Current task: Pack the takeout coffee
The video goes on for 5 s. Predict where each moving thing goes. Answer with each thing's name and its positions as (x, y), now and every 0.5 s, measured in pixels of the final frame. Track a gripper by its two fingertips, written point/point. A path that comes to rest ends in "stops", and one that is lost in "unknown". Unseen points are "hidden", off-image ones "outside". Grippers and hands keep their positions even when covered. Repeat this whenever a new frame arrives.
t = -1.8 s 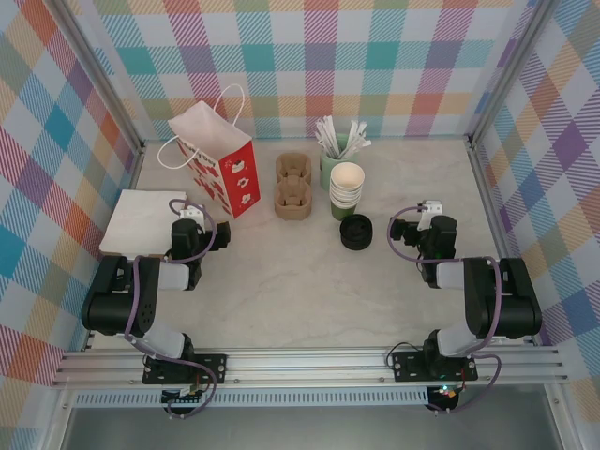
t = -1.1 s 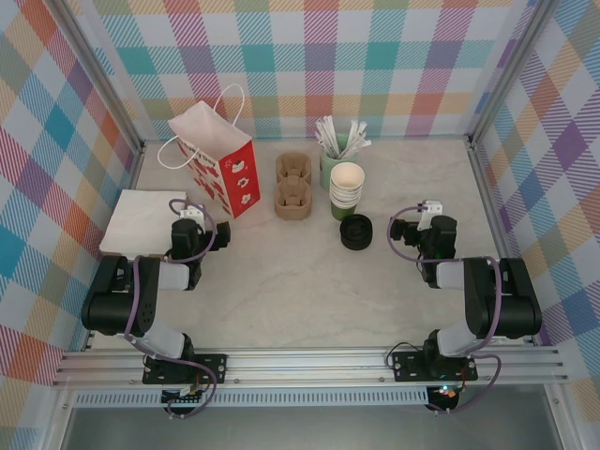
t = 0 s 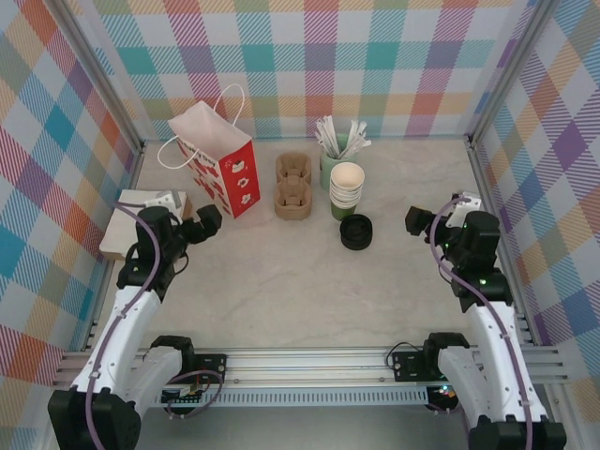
green paper cup: (346, 183) (346, 183) (346, 183) (346, 183) (346, 183) (346, 180) (347, 172) (355, 152) (337, 211) (320, 250) (311, 256)
stack of paper cups: (345, 194) (345, 194) (345, 194) (345, 194) (345, 194) (342, 194) (337, 194) (329, 193) stops
robot's left gripper: (184, 221)/(214, 210) (215, 243)/(236, 228) (220, 246)/(240, 230) stops
robot's right gripper: (414, 208)/(448, 214) (403, 190)/(424, 203) (381, 175)/(396, 185) (362, 174)/(372, 180) (360, 176)/(366, 179) (362, 179)/(364, 180) (364, 171)/(366, 172) (374, 151)/(376, 152) (360, 210)/(363, 211) (329, 248)/(331, 248) (324, 249)/(335, 249)

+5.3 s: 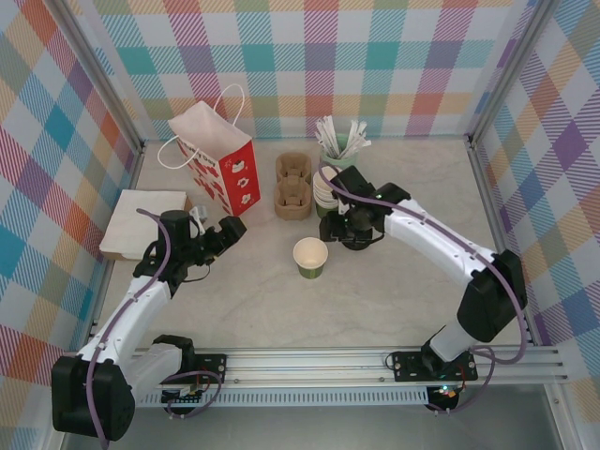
black plastic lid: (356, 229) (356, 229) (356, 229) (356, 229) (356, 227) (358, 224) (354, 218) (346, 206) (343, 199) stops
robot's left gripper: (226, 243)/(245, 227) (237, 243)/(256, 228) (240, 244)/(259, 229) (240, 244)/(259, 229) (240, 244)/(259, 229) (240, 244)/(259, 228) (248, 231)/(262, 214) (278, 206)/(285, 185) (306, 210)/(312, 186) (323, 212)/(330, 189) (329, 212)/(335, 188)
robot's right gripper: (326, 235)/(343, 235) (369, 220)/(388, 222) (364, 223)/(381, 224) (364, 224)/(376, 224) (367, 225)/(372, 225) (369, 226)/(373, 226) (368, 224)/(372, 225) (350, 210)/(352, 211) (347, 199)/(348, 199) stops

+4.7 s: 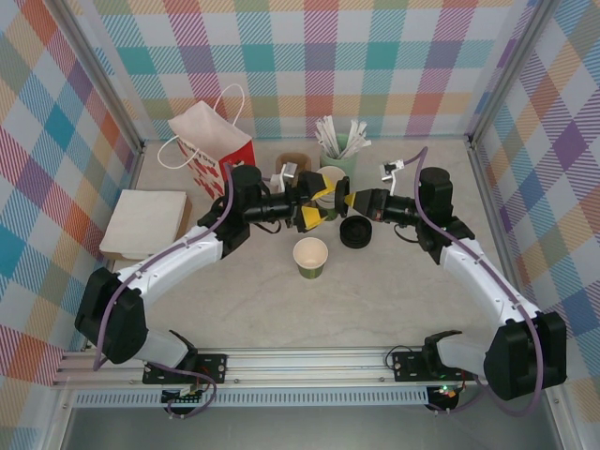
black plastic lid: (342, 197) (340, 197) (338, 198) (338, 198) (336, 198) (335, 199) (334, 201) (324, 209) (307, 223) (297, 239) (301, 248)
robot's left gripper: (328, 213)/(334, 189) (329, 210)/(336, 186) (329, 208)/(335, 186) (329, 208)/(335, 186) (330, 210)/(337, 187) (331, 210)/(337, 189) (332, 211)/(338, 190) (331, 213)/(338, 194) (307, 219)/(323, 208) (281, 241)/(303, 240) (293, 243)/(315, 247)
robot's right gripper: (346, 199)/(347, 200) (343, 202)/(344, 202) (341, 200)/(342, 201) (341, 201)/(342, 202) (338, 201)/(339, 202) (335, 203)/(336, 204) (333, 205)/(334, 206) (333, 207)/(336, 209) (349, 218)/(364, 221) (382, 236)/(413, 241) (387, 240)/(419, 245)

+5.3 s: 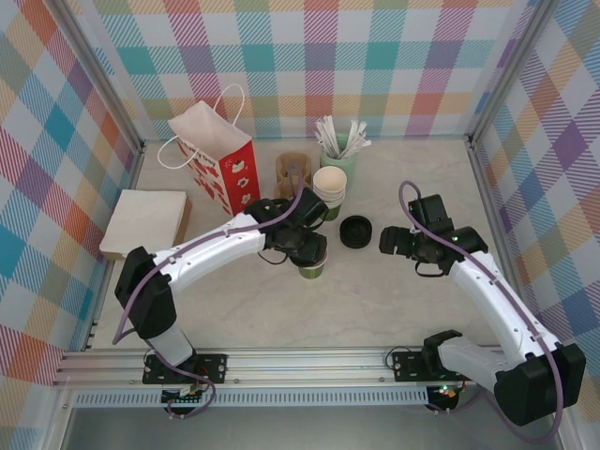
robot's left gripper: (295, 245)/(317, 251) (297, 246)/(318, 253) (299, 246)/(321, 253) (299, 247)/(322, 254) (300, 246)/(324, 255) (299, 243)/(328, 254) (287, 237)/(315, 240) (284, 251)/(306, 248) stops
robot's right gripper: (387, 242)/(419, 247) (387, 243)/(419, 248) (385, 243)/(418, 248) (384, 243)/(418, 248) (382, 244)/(417, 249) (376, 246)/(409, 252) (357, 236)/(380, 242) (325, 242)/(345, 245) (320, 248)/(337, 251) stops

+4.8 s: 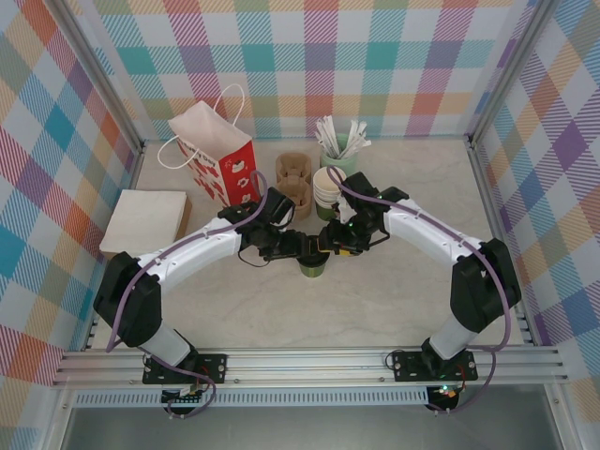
robot's left gripper: (285, 255)/(304, 253) (287, 254)/(305, 253) (289, 255)/(305, 253) (283, 249)/(305, 246) (241, 235)/(273, 227) (233, 241)/(266, 233) stops
robot's right gripper: (322, 250)/(335, 253) (322, 251)/(335, 254) (322, 251)/(335, 253) (323, 243)/(345, 245) (309, 249)/(341, 243) (301, 257)/(332, 244) (300, 260)/(331, 246) stops

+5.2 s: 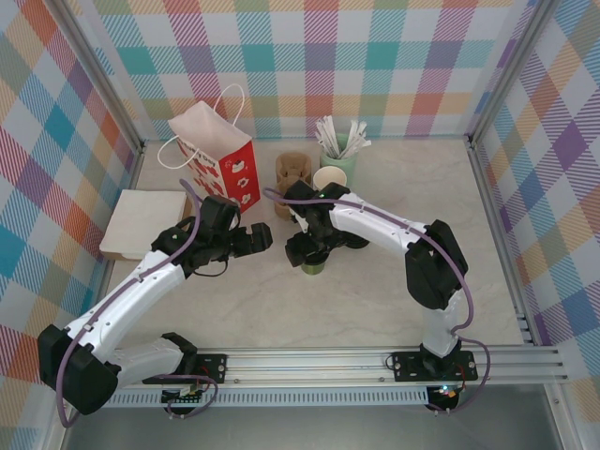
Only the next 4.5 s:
green paper cup: (312, 255) (317, 258) (366, 249) (390, 204) (383, 191) stops
black plastic lid: (312, 249) (317, 253) (367, 246) (393, 201) (385, 186) stops
robot's left gripper: (232, 245)/(265, 237) (230, 243)/(263, 236) (229, 243)/(262, 236) (228, 241)/(262, 234) (227, 242)/(260, 236) (227, 242)/(260, 236) (227, 242)/(260, 235) (219, 233)/(253, 224) (213, 224)/(247, 214) (181, 198)/(213, 178)
robot's right gripper: (299, 262)/(327, 249) (304, 263)/(331, 252) (352, 252)/(382, 248) (377, 206)/(407, 207) (370, 192)/(397, 193) (366, 195)/(396, 197) (368, 198)/(398, 199) (384, 210)/(418, 211) (391, 243)/(425, 247) (393, 242)/(427, 245)

